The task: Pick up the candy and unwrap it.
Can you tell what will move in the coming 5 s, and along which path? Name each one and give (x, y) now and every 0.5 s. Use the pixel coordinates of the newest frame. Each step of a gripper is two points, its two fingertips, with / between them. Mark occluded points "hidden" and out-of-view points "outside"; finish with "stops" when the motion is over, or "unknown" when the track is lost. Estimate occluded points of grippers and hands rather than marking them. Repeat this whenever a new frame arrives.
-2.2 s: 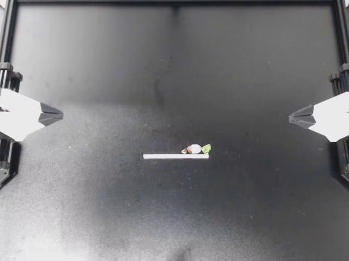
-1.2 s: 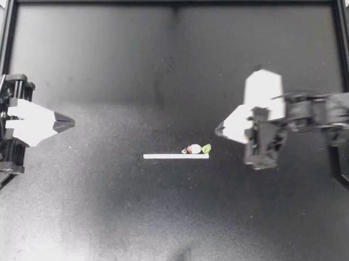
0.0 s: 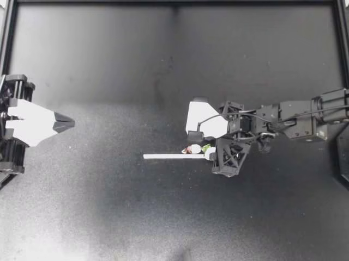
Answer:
round white candy: (196, 149) (195, 150) (190, 144) (183, 136) (174, 136) (174, 136) (174, 138) (176, 138) (178, 138) (178, 141) (176, 143)
red, white and green wrapper: (196, 149) (195, 150) (190, 144) (182, 136) (173, 136) (173, 136) (174, 138) (175, 138) (177, 138) (176, 140) (177, 142)
robot's left gripper: (61, 120)/(60, 121) (61, 121)/(61, 122) (79, 126)/(79, 128) (126, 119)/(124, 148) (149, 119)/(148, 148) (152, 129)/(152, 137) (145, 133)/(145, 133) (154, 134)/(154, 134) (148, 135)/(148, 135) (151, 135)/(151, 135) (151, 133)/(151, 133)
robot's right gripper: (209, 157)/(213, 132) (211, 148)/(212, 142) (206, 142)/(206, 141) (202, 139)/(203, 138) (193, 139)/(194, 137) (193, 139)/(193, 137) (201, 138)/(201, 136) (192, 136)/(192, 135) (205, 137)/(205, 136) (199, 138)/(199, 137) (197, 142)/(197, 132)

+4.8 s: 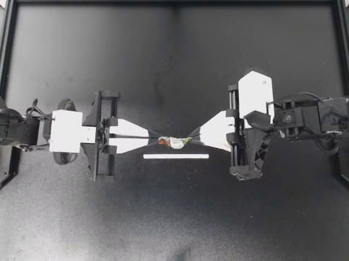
round white candy: (177, 143) (176, 144) (174, 148) (172, 151) (169, 155) (167, 156) (164, 155) (164, 155) (166, 150) (169, 144) (155, 162)
red, white and green wrapper: (176, 142) (177, 144) (175, 149) (172, 153) (168, 156) (166, 158) (165, 158) (165, 157) (167, 147) (171, 133) (173, 128)
robot's left gripper: (151, 135)/(151, 135) (150, 133)/(150, 133) (144, 142)/(144, 142) (144, 143)/(144, 143) (144, 143)/(144, 143) (142, 143)/(142, 143) (141, 143)/(141, 143) (140, 143)/(140, 143) (135, 124)/(133, 157) (156, 127)/(158, 155) (159, 116)/(164, 143)
robot's right gripper: (198, 138)/(198, 136) (200, 155)/(199, 120) (199, 134)/(200, 107) (189, 151)/(185, 129) (186, 164)/(181, 143) (184, 163)/(182, 147) (183, 158)/(182, 152) (181, 153)/(181, 153) (184, 138)/(184, 138) (185, 121)/(185, 121) (184, 137)/(184, 137)

